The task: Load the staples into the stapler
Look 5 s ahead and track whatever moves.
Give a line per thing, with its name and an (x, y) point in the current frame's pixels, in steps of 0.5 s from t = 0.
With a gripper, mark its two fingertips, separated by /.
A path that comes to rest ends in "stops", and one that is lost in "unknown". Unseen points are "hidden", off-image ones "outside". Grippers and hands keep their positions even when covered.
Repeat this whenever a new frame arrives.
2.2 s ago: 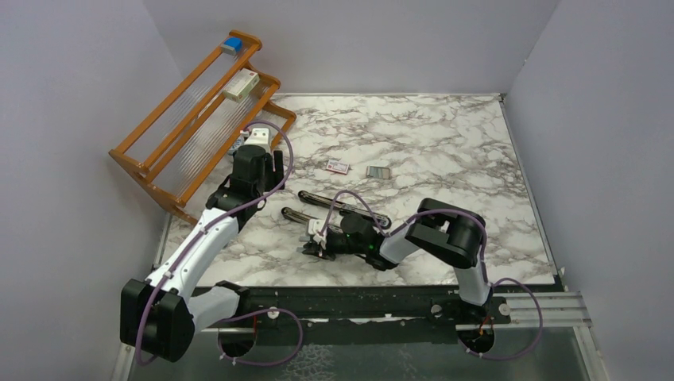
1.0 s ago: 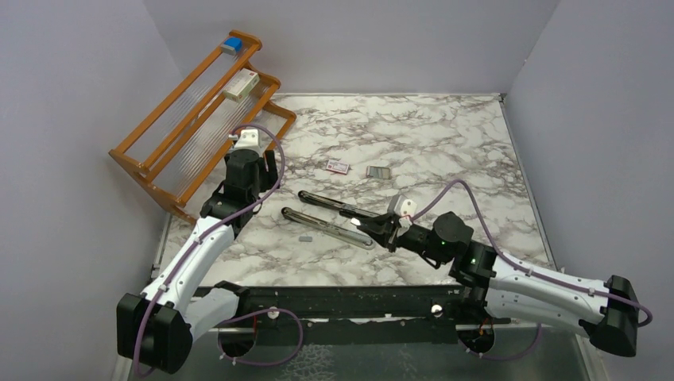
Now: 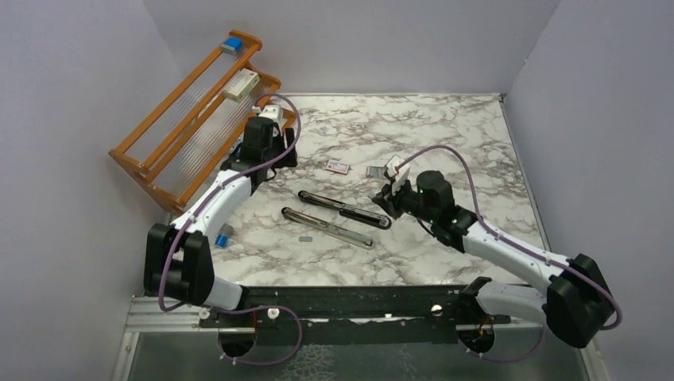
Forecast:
silver staple strip: (374, 200) (369, 197) (370, 203) (372, 208) (372, 208) (372, 208) (371, 209) stops
robot's left gripper: (273, 154)/(294, 154) (274, 164)/(293, 164) (282, 187)/(300, 186) (287, 183)/(304, 183) (292, 188)/(304, 188) (294, 191)/(304, 191) stops
robot's right gripper: (374, 197)/(375, 195) (366, 193)/(367, 191) (371, 204)/(372, 202) (370, 207)/(371, 205) (371, 207)/(372, 205) (371, 206)/(372, 204) (370, 205)/(371, 203) (367, 208)/(368, 206) stops

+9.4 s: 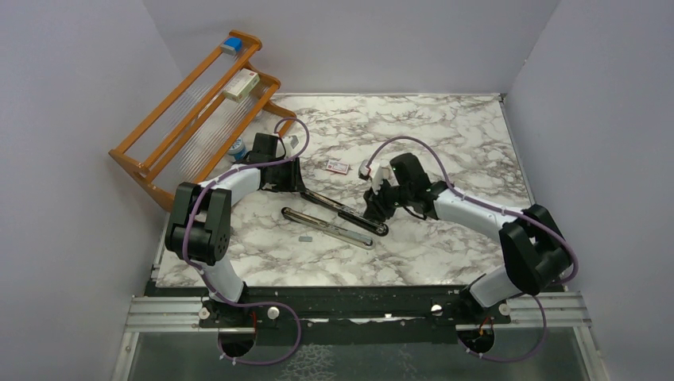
robot's right gripper: (364, 216)/(367, 209) (360, 214)/(364, 208) (354, 206)/(358, 200) (355, 209)/(359, 203) (356, 210)/(360, 204) (358, 210)/(362, 204) (351, 201)/(356, 195) (353, 211)/(356, 205) (355, 212)/(359, 206) (361, 216)/(365, 209) (361, 216)/(366, 210)

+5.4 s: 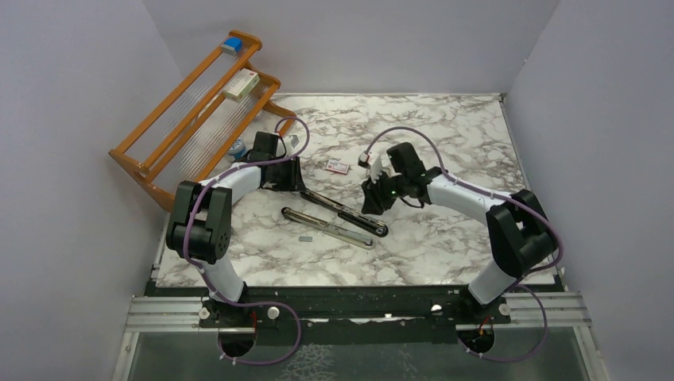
robot's right gripper: (363, 211)/(368, 204) (370, 219)/(376, 214) (372, 217)/(379, 213) (373, 217)/(378, 215) (374, 219)/(377, 217) (374, 220)/(376, 219) (375, 219)/(376, 219) (374, 207)/(374, 206) (369, 213)/(370, 211) (367, 217)/(368, 215) (367, 219)/(368, 218)

